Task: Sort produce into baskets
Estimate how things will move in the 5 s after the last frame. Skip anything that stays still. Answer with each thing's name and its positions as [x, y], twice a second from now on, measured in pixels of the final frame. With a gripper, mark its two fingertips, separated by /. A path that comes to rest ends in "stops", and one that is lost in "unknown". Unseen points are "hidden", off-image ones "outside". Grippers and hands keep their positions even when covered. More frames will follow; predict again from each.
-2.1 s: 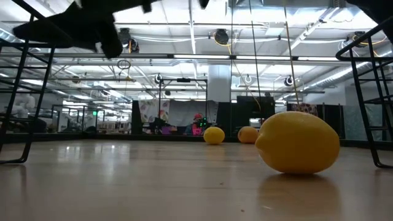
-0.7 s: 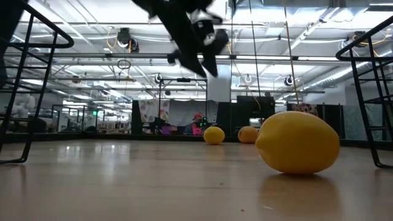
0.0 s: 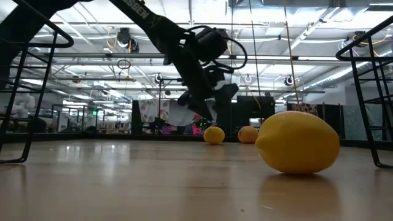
yellow lemon: [214, 136] [219, 136] [224, 121] [228, 106] [269, 10] hidden hidden hidden hidden hidden hidden
robot's left gripper: [213, 119]/[228, 119] [209, 131]/[225, 133] [212, 139]/[224, 141] [223, 111]/[234, 111] [266, 31]/[279, 14] outside outside outside outside outside [176, 10]/[180, 16]

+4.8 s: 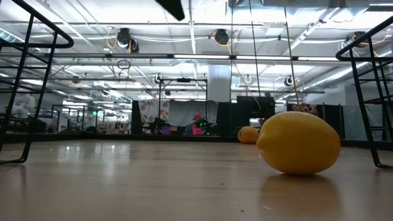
yellow lemon: [298, 142] [298, 142] [298, 142] [298, 142] [288, 120] [316, 24] hidden hidden hidden hidden hidden
robot's left gripper: [179, 10]/[182, 15] [154, 1]/[161, 7] [149, 4]/[156, 10] [149, 3]/[157, 9] [152, 2]/[160, 8] [152, 2]/[160, 8] [152, 0]/[160, 5] [157, 0]/[167, 3] outside/[174, 3] [165, 1]/[175, 4] outside/[204, 4]
robot's right gripper: outside [322, 44]/[272, 76] [319, 132]/[266, 133] [341, 183]/[281, 162] [319, 168]/[285, 158] [353, 10]/[314, 31] outside outside outside outside outside

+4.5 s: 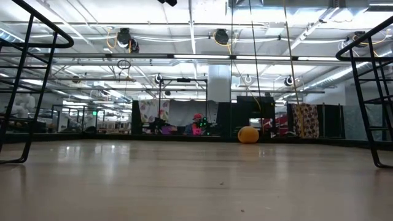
robot's left gripper: [165, 1]/[175, 4] outside/[204, 4] [220, 55]/[232, 56] [241, 80]/[253, 81] [244, 98]/[259, 97] [239, 105]/[259, 100] [233, 116]/[254, 116] [238, 114]/[259, 113] [242, 115]/[265, 116] [249, 108]/[268, 113] [222, 119]/[239, 128]
robot's right gripper: outside outside outside outside outside outside outside outside outside [280, 27]/[282, 17] [257, 42]/[255, 40]

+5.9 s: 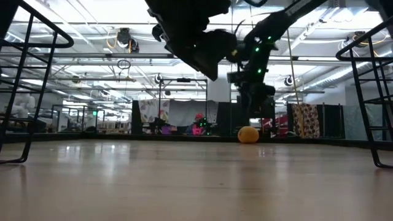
robot's left gripper: [201, 68]/[216, 77] [196, 68]/[211, 78] [196, 66]/[211, 76] [183, 64]/[196, 74] [163, 51]/[176, 62] [163, 43]/[177, 53] [162, 36]/[175, 47] [155, 20]/[169, 28] [155, 17]/[169, 25] stops
robot's right gripper: [248, 115]/[242, 110] [247, 121]/[242, 116] [237, 115]/[242, 110] [239, 115]/[244, 111] [240, 117]/[255, 116] [229, 106]/[247, 105] [239, 104]/[256, 93] [235, 119]/[260, 114] [231, 126]/[256, 126] [231, 129]/[256, 131] [235, 131]/[259, 133]

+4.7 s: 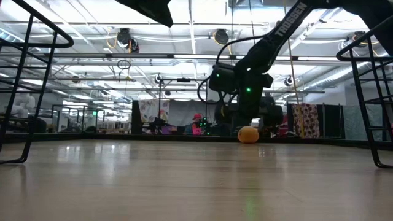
orange: [248, 134] [248, 134] [248, 134] [248, 134] [248, 134] [249, 134] [249, 134] [245, 135] [242, 135] stops
robot's left gripper: [155, 16]/[170, 24] [155, 16]/[170, 24] [155, 16]/[170, 24] [155, 16]/[170, 24] [155, 16]/[170, 24] [155, 16]/[169, 24] [155, 16]/[169, 24] [155, 16]/[169, 24] [155, 14]/[169, 22] [155, 14]/[170, 21] [156, 9]/[171, 16]
robot's right gripper: [233, 129]/[257, 131] [237, 131]/[261, 133] [236, 140]/[260, 141] [236, 139]/[260, 140] [237, 139]/[260, 140] [238, 138]/[259, 139] [241, 139]/[257, 139] [236, 141]/[254, 140] [236, 148]/[256, 146] [235, 111]/[260, 111] [223, 119]/[250, 120]

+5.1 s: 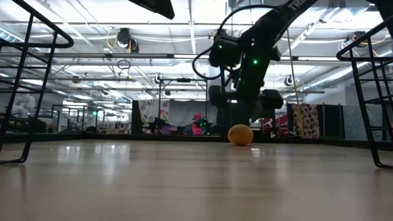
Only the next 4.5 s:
orange: [240, 135] [240, 135] [242, 135] [245, 135] [244, 129] [253, 68] hidden hidden hidden hidden
robot's left gripper: [156, 9]/[171, 16] [157, 9]/[172, 15] [158, 9]/[173, 15] [158, 8]/[173, 15] [158, 8]/[173, 15] [158, 8]/[173, 15] [153, 13]/[166, 21] outside outside outside
robot's right gripper: [223, 121]/[251, 122] [224, 132]/[250, 130] [229, 137]/[254, 131] [232, 138]/[255, 132] [235, 137]/[251, 132] [238, 79]/[251, 82] outside/[294, 1] outside outside outside

